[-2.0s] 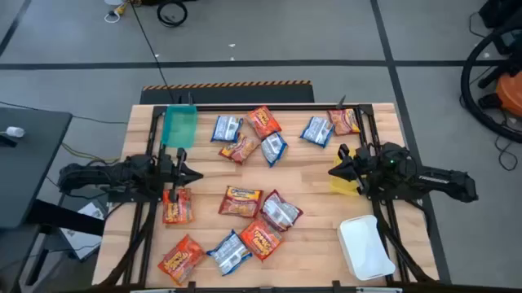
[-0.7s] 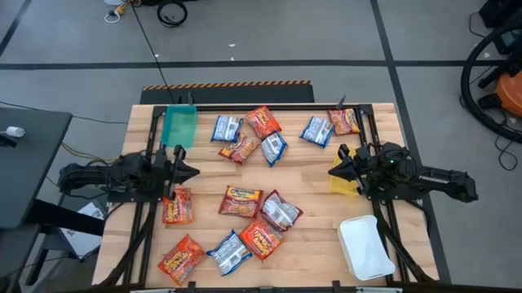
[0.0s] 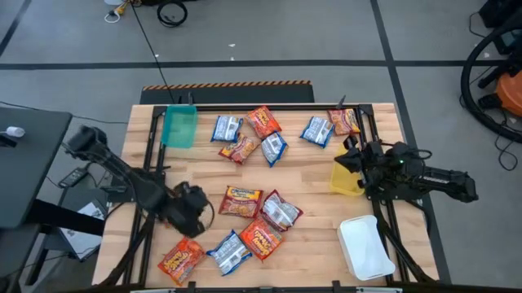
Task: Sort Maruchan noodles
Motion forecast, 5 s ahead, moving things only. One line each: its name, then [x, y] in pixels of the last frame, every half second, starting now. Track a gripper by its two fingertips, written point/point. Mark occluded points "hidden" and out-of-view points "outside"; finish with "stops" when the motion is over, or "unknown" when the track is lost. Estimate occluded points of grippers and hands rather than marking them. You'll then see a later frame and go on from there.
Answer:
orange noodle packet: hidden [177, 206] [177, 206] [190, 206] [202, 207] [210, 133] [200, 108] [184, 104] [174, 110] [169, 116] [179, 122]
robot's left gripper: [200, 212]/[200, 212] [173, 224]/[175, 232] [174, 210]/[175, 222] [175, 214]/[175, 221] [195, 220]/[195, 220] [211, 137]/[211, 137] [202, 104]/[202, 104] [188, 101]/[188, 101] [177, 105]/[177, 105] [168, 112]/[168, 112] [165, 112]/[166, 111]
robot's right gripper: [334, 156]/[334, 156] [331, 170]/[330, 167] [328, 172]/[326, 164] [328, 172]/[327, 163] [329, 171]/[327, 163] [329, 171]/[328, 163] [329, 169]/[327, 161] [325, 171]/[323, 164] [320, 174]/[318, 167] stops

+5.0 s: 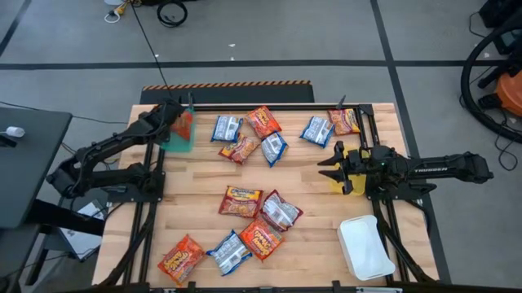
robot's left gripper: [165, 112]/[166, 111] [169, 97]/[172, 91] [181, 108]/[193, 107] [175, 132]/[184, 135] [179, 126]/[185, 127] [183, 116]/[189, 117] [197, 167]/[201, 172] [192, 232]/[195, 244] [198, 239]/[195, 250] [195, 244]/[190, 251] [192, 249]/[189, 251]
robot's right gripper: [318, 171]/[317, 164] [318, 171]/[317, 163] [316, 161]/[316, 154] [313, 163]/[314, 156] [313, 163]/[314, 156] [313, 163]/[313, 156] [313, 169]/[313, 162] [305, 177]/[305, 169] [302, 187]/[302, 179] stops

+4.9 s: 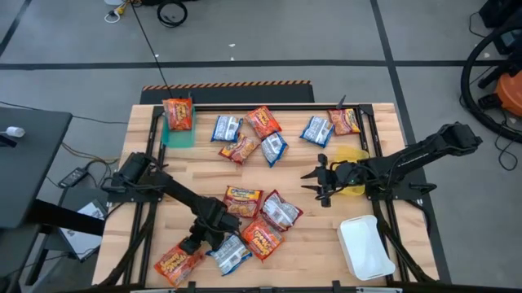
orange noodle packet: [179, 261] [176, 244] [176, 177] [174, 126] [173, 120] [172, 121] [173, 124] [175, 126] stops
robot's left gripper: [193, 248]/[189, 253] [190, 240]/[189, 241] [187, 158]/[187, 158] [169, 109]/[169, 109] [176, 109]/[176, 110] [171, 109]/[171, 110] [172, 113]/[172, 114] [167, 111]/[170, 120] [188, 101]/[195, 109] [179, 82]/[185, 91] [204, 107]/[203, 119]
robot's right gripper: [301, 186]/[300, 178] [295, 167]/[296, 160] [297, 152]/[300, 145] [298, 157]/[301, 151] [298, 157]/[301, 151] [299, 151]/[302, 146] [298, 157]/[301, 151] stops

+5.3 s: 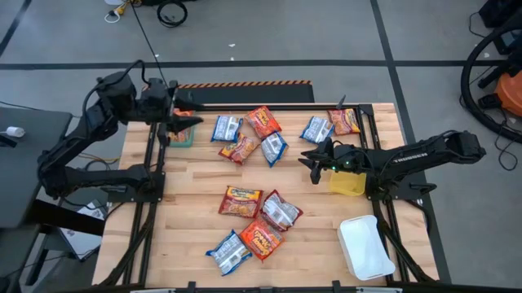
orange noodle packet: [263, 122] [263, 122] [263, 122] [263, 122] [263, 122] [263, 122] [263, 122] [264, 124] [264, 127] [267, 130] [269, 132]
blue and white noodle packet: [273, 148] [273, 148] [273, 148] [273, 148] [273, 148] [273, 148] [273, 148] [275, 150] [277, 152] [280, 155] [283, 159]
robot's left gripper: [205, 107]/[203, 119] [206, 105]/[205, 117] [222, 113]/[223, 123] [250, 116]/[254, 125] [258, 125]/[263, 132] [248, 102]/[253, 106] [250, 105]/[256, 107] [249, 110]/[257, 114] [249, 122]/[258, 125] [246, 122]/[255, 123] [257, 128]/[266, 128]
robot's right gripper: [298, 159]/[301, 154] [298, 159]/[301, 154] [298, 159]/[301, 154] [298, 159]/[301, 154] [298, 159]/[301, 154] [297, 152]/[300, 146] [296, 147]/[298, 142] [295, 148]/[298, 143] [295, 149]/[297, 144] stops

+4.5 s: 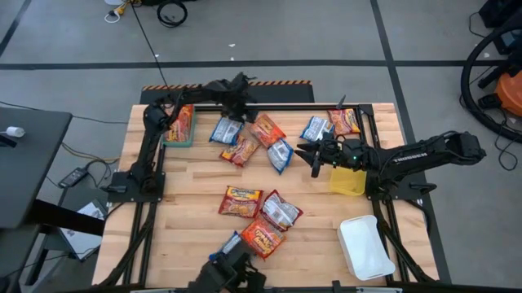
orange noodle packet: [267, 130] [269, 132] [272, 135] [253, 132] [228, 127] [185, 129] [177, 127] stops
blue and white noodle packet: [280, 155] [283, 159] [287, 162] stops
blue and white noodle packet: [232, 254] [238, 258] [244, 262] stops
robot's left gripper: [246, 122]/[255, 123] [257, 128]/[266, 128] [257, 131]/[265, 133] [257, 125]/[257, 125] [227, 111]/[227, 111] [175, 119]/[175, 119] [170, 116]/[170, 116] [168, 112]/[169, 116] [187, 98]/[194, 103] [181, 99]/[187, 103] [182, 109]/[187, 113]
robot's right gripper: [295, 151]/[297, 146] [295, 152]/[297, 148] [295, 153]/[296, 149] [294, 155]/[296, 149] [294, 154]/[296, 148] [294, 155]/[295, 148] [294, 155]/[295, 149] [294, 150]/[296, 144] [296, 145]/[299, 140] [296, 159]/[297, 154] [296, 165]/[297, 159]

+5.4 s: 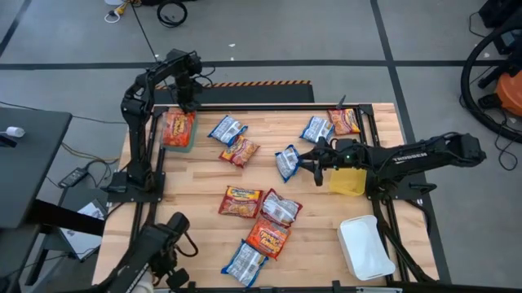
robot's left gripper: [185, 113]/[185, 113] [186, 110]/[186, 110] [186, 113]/[190, 117] [187, 119]/[191, 123] [187, 122]/[192, 126] [189, 122]/[189, 122] [189, 112]/[189, 112] [187, 110]/[189, 111] [193, 133]/[196, 133] [181, 146]/[183, 147] [183, 141]/[184, 141]

